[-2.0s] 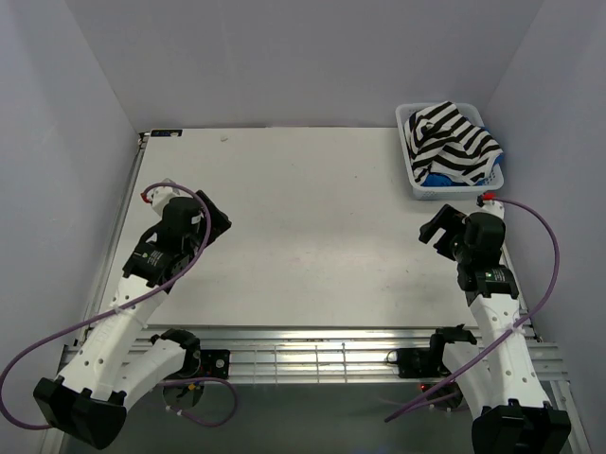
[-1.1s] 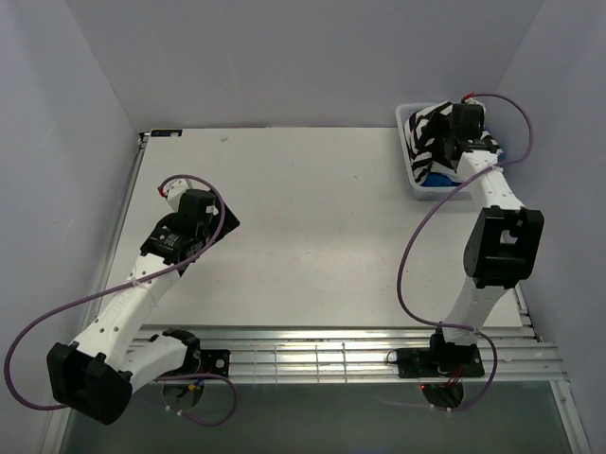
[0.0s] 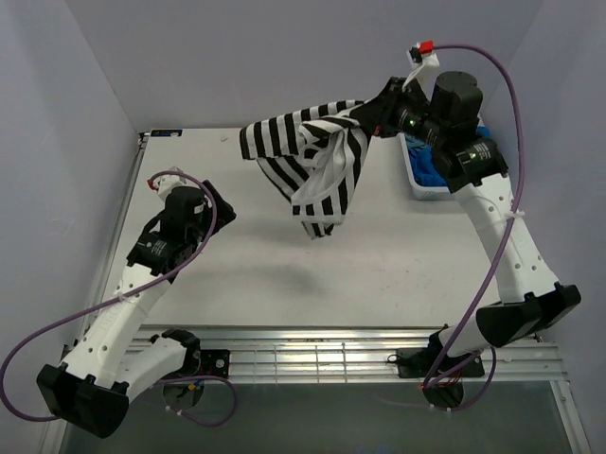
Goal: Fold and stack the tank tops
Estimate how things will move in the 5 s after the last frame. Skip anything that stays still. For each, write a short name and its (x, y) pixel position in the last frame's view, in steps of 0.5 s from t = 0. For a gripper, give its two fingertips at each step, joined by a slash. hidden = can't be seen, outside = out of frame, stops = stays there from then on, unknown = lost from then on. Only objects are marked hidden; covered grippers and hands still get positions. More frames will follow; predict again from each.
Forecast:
black-and-white striped tank top: (311, 162) (317, 261) (317, 262) (317, 262) (317, 263) (316, 264) (316, 267) (315, 265) (313, 252) (306, 188) (296, 192)
robot's left gripper: (203, 225)/(230, 207) (207, 251)/(234, 234) (234, 260)/(259, 246) (244, 263)/(264, 252) (258, 255)/(258, 255) (254, 255)/(254, 255) (252, 256)/(252, 256) (251, 256)/(251, 256) (247, 230)/(247, 230) (210, 149)/(210, 149) (219, 112)/(219, 112)
robot's right gripper: (352, 111)/(352, 111) (372, 234)/(398, 240) (348, 248)/(375, 247) (339, 244)/(365, 242) (338, 244)/(364, 243) (308, 239)/(336, 233) (283, 247)/(313, 238) (301, 244)/(306, 243) (336, 209)/(336, 209) (375, 157)/(376, 157) (376, 135)/(376, 134)

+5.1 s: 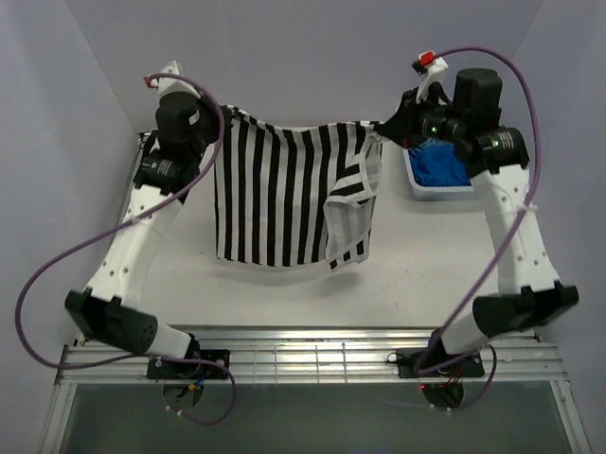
black-and-white striped tank top: (294, 194) (312, 151) (319, 155) (318, 190) (310, 219) (283, 226) (272, 232) (272, 231) (280, 227) (285, 225) (285, 225)
robot's left gripper: (226, 109)/(226, 109) (236, 76)/(236, 76) (199, 239)/(223, 219) (208, 212)/(231, 193) (236, 219)/(258, 204) (195, 254)/(214, 232) (183, 267)/(204, 244) (186, 264)/(206, 241) (194, 261)/(214, 237) (197, 296)/(217, 272) (196, 306)/(211, 286)
robot's right gripper: (380, 128)/(381, 128) (415, 102)/(415, 102) (337, 260)/(355, 246) (359, 243)/(385, 241) (354, 244)/(380, 245) (315, 244)/(339, 239) (312, 239)/(335, 233) (333, 289)/(357, 285) (353, 254)/(376, 259) (351, 254)/(375, 251) (351, 264)/(377, 260)

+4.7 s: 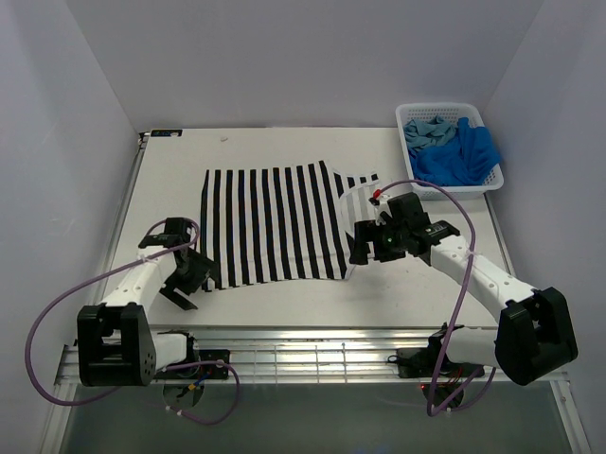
robot's left gripper: (196, 306)/(215, 282) (196, 305)/(211, 286) (208, 288)/(209, 287) (208, 283)/(208, 283) (209, 281)/(209, 281) (208, 283)/(208, 283) (208, 285)/(208, 285) (206, 279)/(206, 279) (206, 256)/(206, 256) (210, 244)/(210, 244) (208, 238)/(208, 238)
robot's right gripper: (350, 260)/(374, 256) (352, 266)/(378, 262) (344, 276)/(370, 268) (327, 290)/(351, 273) (326, 286)/(347, 264) (326, 288)/(340, 272) (330, 286)/(336, 280) (342, 287)/(342, 287) (342, 261)/(342, 260) (340, 238)/(340, 238) (339, 221)/(339, 221)

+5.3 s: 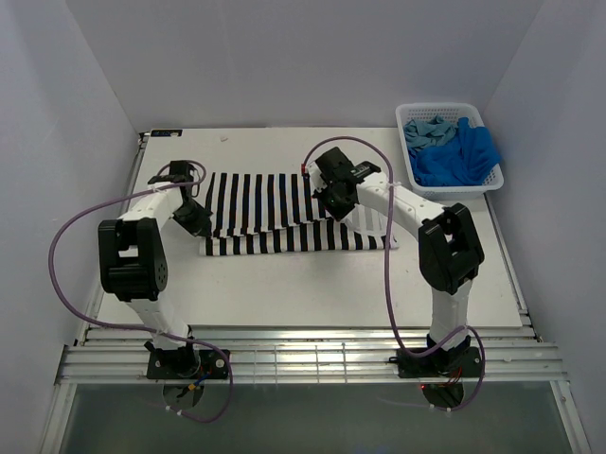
black-and-white striped tank top: (293, 214) (293, 213) (293, 213) (295, 215) (296, 224) (295, 232) (293, 240) stops
robot's left gripper: (208, 236)/(208, 236) (210, 230)/(210, 230) (196, 218)/(214, 196) (215, 245)/(235, 224) (212, 271)/(232, 249) (196, 263)/(219, 241) (199, 197)/(221, 179) (203, 197)/(225, 187) (203, 202)/(217, 196) (212, 199)/(212, 199) (213, 199)/(213, 199)
robot's right gripper: (337, 217)/(337, 217) (338, 219)/(338, 219) (327, 213)/(350, 198) (322, 241)/(345, 231) (327, 273)/(349, 265) (325, 273)/(348, 264) (314, 185)/(338, 176) (317, 181)/(340, 171) (321, 183)/(343, 174) (319, 188)/(342, 179) (321, 187)/(336, 182)

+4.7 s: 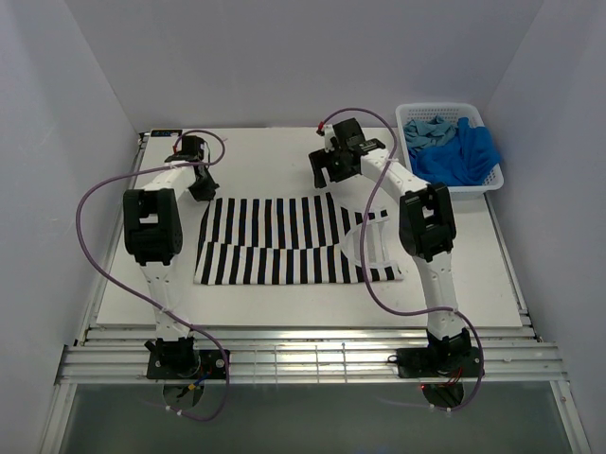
robot's left gripper: (213, 199)/(213, 199) (213, 200)/(213, 200) (213, 200)/(213, 200) (215, 205)/(215, 205) (206, 206)/(206, 206) (206, 197)/(206, 197) (205, 209)/(205, 209) (205, 216)/(205, 216) (202, 230)/(211, 225) (185, 213)/(208, 195) (222, 237)/(243, 220)
robot's right gripper: (317, 186)/(338, 178) (323, 193)/(336, 189) (327, 193)/(328, 193) (329, 197)/(329, 197) (330, 210)/(330, 210) (333, 215)/(333, 215) (335, 221)/(335, 221) (334, 230)/(335, 230) (334, 243)/(339, 241) (326, 241)/(348, 231) (337, 210)/(362, 207)

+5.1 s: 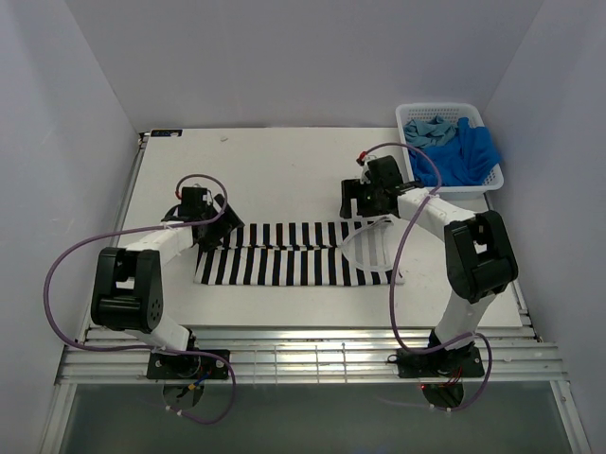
black-and-white striped tank top: (296, 253) (296, 254) (294, 256) (289, 254) (289, 260) (289, 260) (289, 260) (304, 227) (311, 211) stops
robot's left gripper: (222, 241)/(243, 224) (218, 244)/(239, 226) (216, 253)/(235, 233) (229, 288)/(243, 261) (243, 313)/(264, 287) (233, 265)/(256, 241) (220, 263)/(246, 242) (223, 268)/(251, 253) (246, 278)/(275, 266) (263, 281)/(289, 270) (273, 283)/(288, 277)
robot's right gripper: (341, 214)/(365, 212) (357, 229)/(382, 229) (349, 220)/(372, 219) (312, 181)/(333, 179) (300, 179)/(320, 174) (301, 222)/(325, 214) (303, 251)/(329, 247) (313, 206)/(334, 203) (315, 191)/(335, 186) (331, 254)/(355, 250) (331, 282)/(355, 283)

